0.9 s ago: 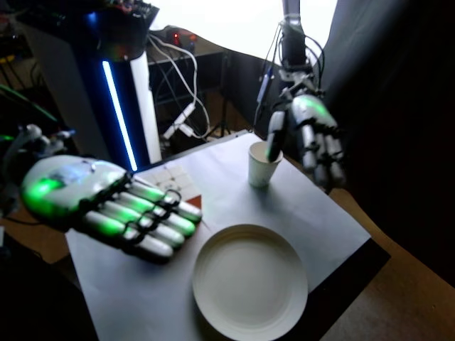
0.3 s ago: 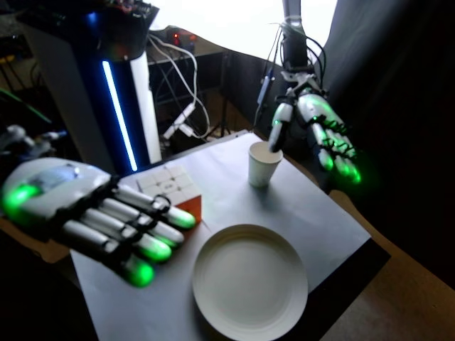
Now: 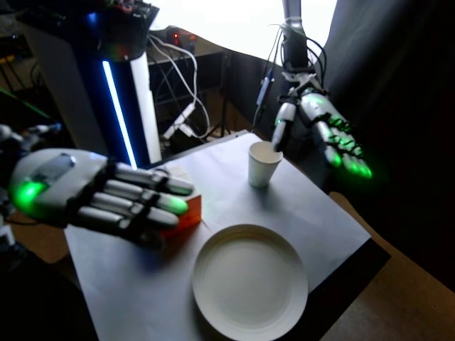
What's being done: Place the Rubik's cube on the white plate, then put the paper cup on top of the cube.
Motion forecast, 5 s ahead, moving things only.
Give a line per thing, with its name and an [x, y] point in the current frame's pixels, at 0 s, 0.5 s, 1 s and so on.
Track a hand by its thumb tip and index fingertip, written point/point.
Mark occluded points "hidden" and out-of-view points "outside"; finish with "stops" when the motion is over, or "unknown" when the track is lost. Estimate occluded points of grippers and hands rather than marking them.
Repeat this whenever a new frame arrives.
Rubik's cube: [171, 201] [171, 201] [171, 201] [182, 209] [192, 217] [203, 224] [235, 242] [247, 254] [252, 259] stops
left robot hand: [134, 183]/[193, 189] [136, 165]/[191, 151] [151, 182]/[200, 186] [162, 188]/[210, 191] [173, 194]/[221, 197] [183, 200]/[232, 202] [211, 216]/[273, 211] [220, 228]/[291, 235] [213, 223]/[286, 232] [168, 205]/[231, 217] [139, 198]/[191, 215]
right robot hand: [276, 151]/[337, 166] [278, 149]/[341, 163] [280, 149]/[347, 165] [280, 151]/[346, 166] [280, 153]/[344, 168] [279, 155]/[343, 170] [281, 154]/[344, 169] [280, 154]/[343, 169] [278, 153]/[339, 167] [268, 146]/[326, 157] [258, 142]/[310, 155]

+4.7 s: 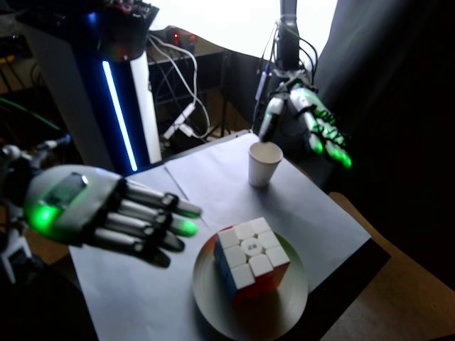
white paper cup: [264, 164] [264, 164] [264, 164] [264, 164] [260, 161] [267, 151] [274, 154] [282, 173] [288, 201] [267, 221] [261, 222]
left robot hand: [142, 198]/[200, 212] [137, 198]/[185, 217] [132, 198]/[169, 221] [129, 198]/[163, 222] [132, 195]/[166, 220] [133, 197]/[166, 223] [135, 196]/[170, 220] [136, 197]/[170, 223] [140, 197]/[172, 221] stops
right robot hand: [262, 141]/[318, 152] [255, 143]/[305, 156] [248, 144]/[291, 161] [252, 146]/[280, 173] [249, 143]/[269, 167] [254, 134]/[276, 154] [262, 135]/[284, 154] [268, 146]/[293, 175] [271, 167]/[302, 208] [258, 187]/[278, 235] [253, 186]/[270, 233]

